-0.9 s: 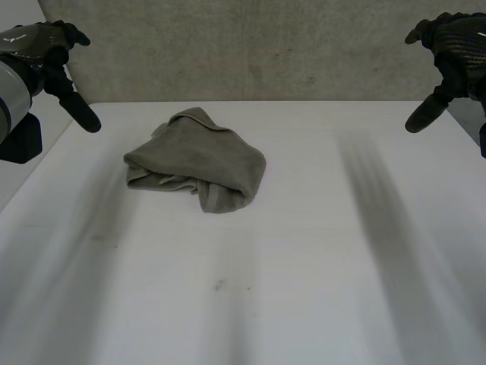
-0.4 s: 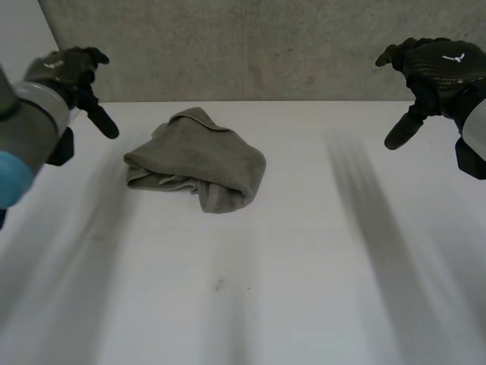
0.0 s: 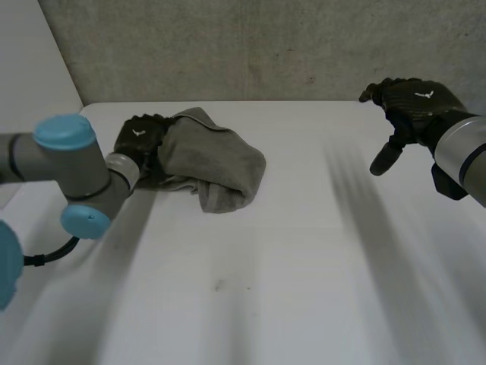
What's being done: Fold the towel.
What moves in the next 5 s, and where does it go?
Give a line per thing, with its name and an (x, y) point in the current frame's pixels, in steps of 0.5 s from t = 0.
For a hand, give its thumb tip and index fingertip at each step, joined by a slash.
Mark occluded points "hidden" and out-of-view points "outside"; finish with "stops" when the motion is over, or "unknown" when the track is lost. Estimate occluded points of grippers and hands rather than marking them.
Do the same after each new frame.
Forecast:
gray towel: (201, 159) (203, 160) (204, 200) (206, 240) (207, 240) (207, 181) (207, 122) (228, 173) (241, 203) stops
left robot hand: (161, 176)/(172, 121) (161, 167)/(170, 134) (152, 195)/(163, 152) (143, 224)/(155, 170) (140, 222)/(151, 166) (144, 171)/(151, 130) (147, 120)/(151, 94) (151, 184)/(158, 138) (146, 253)/(156, 185) (136, 297)/(148, 216) (138, 295)/(149, 215)
right robot hand: (375, 171)/(361, 100) (368, 194)/(351, 129) (340, 199)/(315, 134) (312, 203)/(280, 139) (295, 197)/(260, 138) (297, 175)/(263, 128) (299, 153)/(267, 117) (328, 194)/(293, 146) (341, 217)/(302, 169) (339, 206)/(301, 176) (349, 189)/(326, 170)

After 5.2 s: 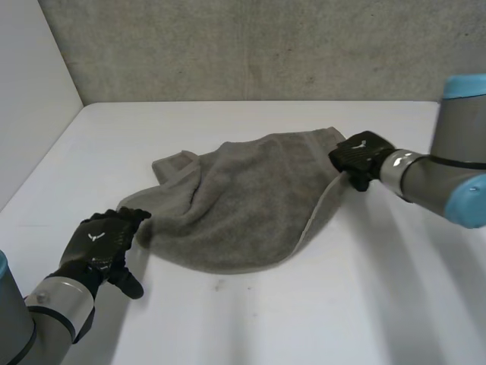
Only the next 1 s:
gray towel: (240, 201) (296, 170) (323, 190)
left robot hand: (138, 294)/(149, 215) (166, 287)/(181, 207) (221, 286)/(233, 208)
right robot hand: (354, 182)/(336, 167) (403, 106)/(392, 94) (423, 85)/(387, 69)

